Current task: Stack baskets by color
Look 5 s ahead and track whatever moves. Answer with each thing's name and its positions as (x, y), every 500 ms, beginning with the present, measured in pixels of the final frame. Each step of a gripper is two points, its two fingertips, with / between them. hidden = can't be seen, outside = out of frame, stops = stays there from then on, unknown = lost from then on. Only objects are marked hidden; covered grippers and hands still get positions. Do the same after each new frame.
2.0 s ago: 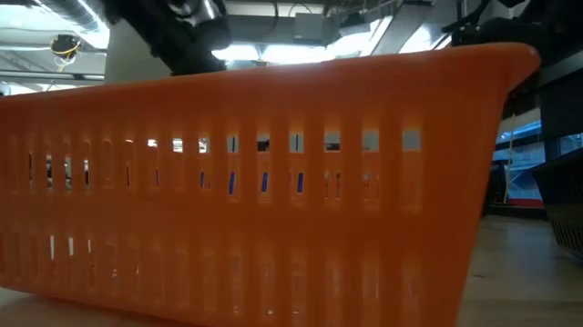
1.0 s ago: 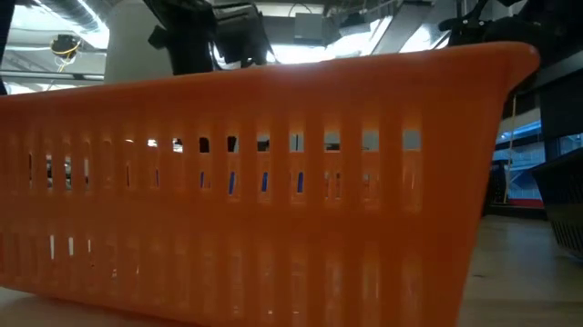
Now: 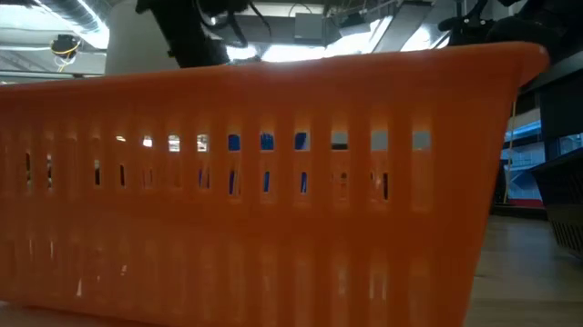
blue plastic basket: (260, 132) (251, 141) (253, 178) (254, 193) stops
blue plastic basket: (241, 195) (241, 195) (241, 195) (241, 195) (241, 195) (241, 195) (241, 195) (241, 195) (241, 195) (241, 195) (243, 182)
robot's left gripper: (230, 124)/(230, 124) (217, 136)/(217, 136) (213, 155)/(213, 155) (214, 159)/(215, 158) (213, 158)/(215, 158) (210, 159)/(218, 157) (221, 155)/(230, 152) (257, 127)/(264, 121) (210, 125)/(220, 120) (186, 149)/(197, 146) (179, 198)/(189, 198)
robot's right gripper: (461, 125)/(459, 130) (463, 126)/(460, 131) (464, 126)/(459, 130) (466, 126)/(461, 130) (467, 127)/(461, 131) (467, 127)/(462, 131) (468, 127)/(462, 132) (469, 128)/(463, 132) (477, 126)/(472, 133) stops

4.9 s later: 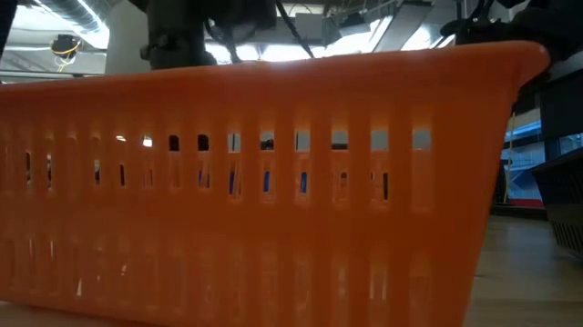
blue plastic basket: (241, 195) (249, 131) (255, 80) hidden (261, 154) (258, 172) (256, 187) (256, 189) (256, 189) (256, 189) hidden
robot's left gripper: (181, 187)/(192, 186) (194, 189)/(194, 189) (230, 86)/(230, 86) (240, 134)/(240, 134) (228, 154)/(228, 154) (221, 159)/(221, 159) (225, 168)/(228, 168) (225, 153)/(233, 152) (239, 123)/(247, 121) (232, 70)/(236, 59) (263, 78)/(262, 69)

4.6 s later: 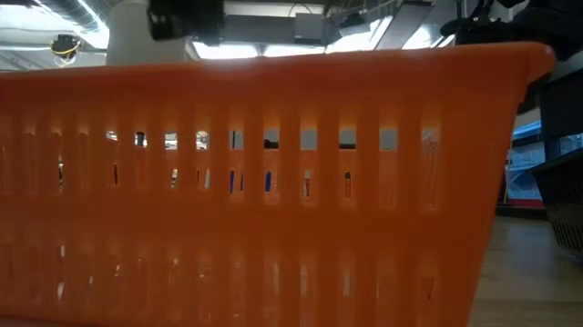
orange plastic basket: (255, 193) (257, 190) (258, 188) (260, 186) (291, 183) (322, 179) (341, 180) (342, 188) (343, 196) stops
robot's left gripper: (221, 49)/(223, 36) (273, 99)/(272, 92) (253, 144)/(247, 135) (236, 244)/(228, 245) (293, 194)/(293, 194) (321, 172)/(321, 172) (324, 183)/(324, 183) (325, 186)/(328, 186) (321, 129)/(325, 126) (240, 101)/(238, 98) (248, 199)/(249, 199)
robot's right gripper: (479, 126)/(473, 133) (478, 126)/(474, 134) (481, 126)/(476, 134) (480, 126)/(476, 134) (483, 125)/(478, 133) (482, 123)/(477, 132) (477, 119)/(473, 129) (477, 119)/(474, 129) (483, 108)/(478, 122) (436, 87)/(436, 101) (433, 89)/(434, 102)

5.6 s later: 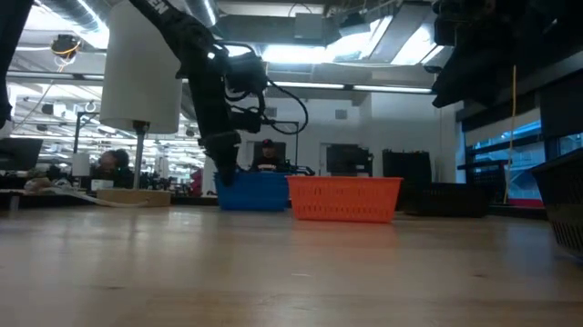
black plastic basket: (567, 202) (567, 202) (567, 202) (567, 202) (567, 202) (567, 202) (564, 202) (561, 204) (557, 205) (520, 127) (433, 61)
robot's left gripper: (227, 182)/(228, 184) (250, 148)/(251, 146) (271, 171)/(272, 171) (273, 184)/(274, 185) (251, 151)/(251, 151) (168, 120)/(167, 120) (158, 116)/(159, 116) (160, 114)/(160, 114) (162, 114)/(162, 114) (166, 112)/(167, 113) (168, 112)/(168, 113)
robot's right gripper: (434, 89)/(435, 102) (438, 84)/(438, 100) (441, 84)/(440, 100) (443, 87)/(443, 102) (429, 67)/(427, 84) (427, 50)/(421, 71) outside/(573, 101) outside (573, 224)/(566, 222) (494, 111)/(494, 111) (424, 36)/(424, 36)

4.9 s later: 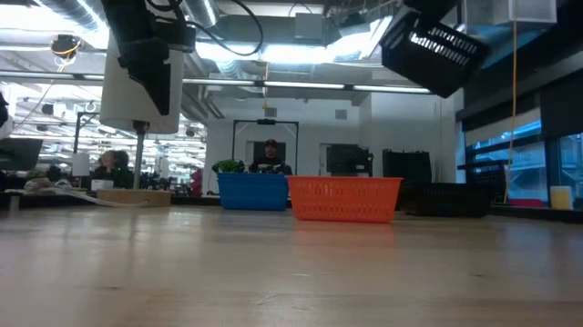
black plastic basket: (435, 55) (426, 87) (433, 129) (441, 158) (448, 172) (446, 182) (443, 183) stops
robot's left gripper: (168, 112)/(168, 113) (172, 111)/(173, 111) (175, 110)/(176, 110) stops
robot's right gripper: (422, 34)/(422, 34) (411, 72)/(411, 72) (406, 140)/(406, 140) (405, 151)/(405, 151) (412, 169)/(412, 169) (412, 180)/(411, 180) (408, 180)/(407, 180) (406, 180)/(400, 180) (412, 176)/(405, 176) (399, 152)/(397, 152) (401, 162)/(401, 162)

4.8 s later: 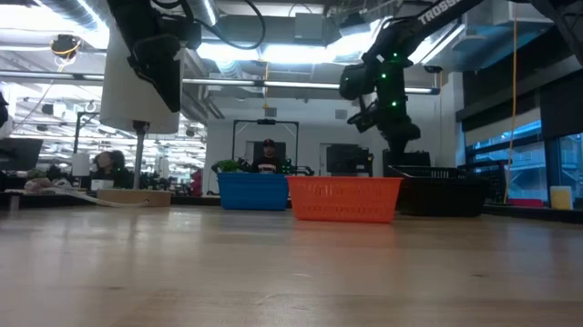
orange plastic basket: (343, 198) (343, 198) (343, 198) (343, 198) (343, 198) (341, 175) (335, 131) (340, 139) (345, 170) (344, 190) (344, 192)
robot's right gripper: (398, 159)/(397, 158) (406, 173)/(406, 173) (378, 136)/(378, 136) (338, 134)/(339, 137) (339, 170)/(340, 173) (350, 181)/(350, 181) (327, 98)/(327, 98) (343, 131)/(343, 131) (342, 145)/(342, 145) (343, 147)/(342, 148) (368, 147)/(372, 149)

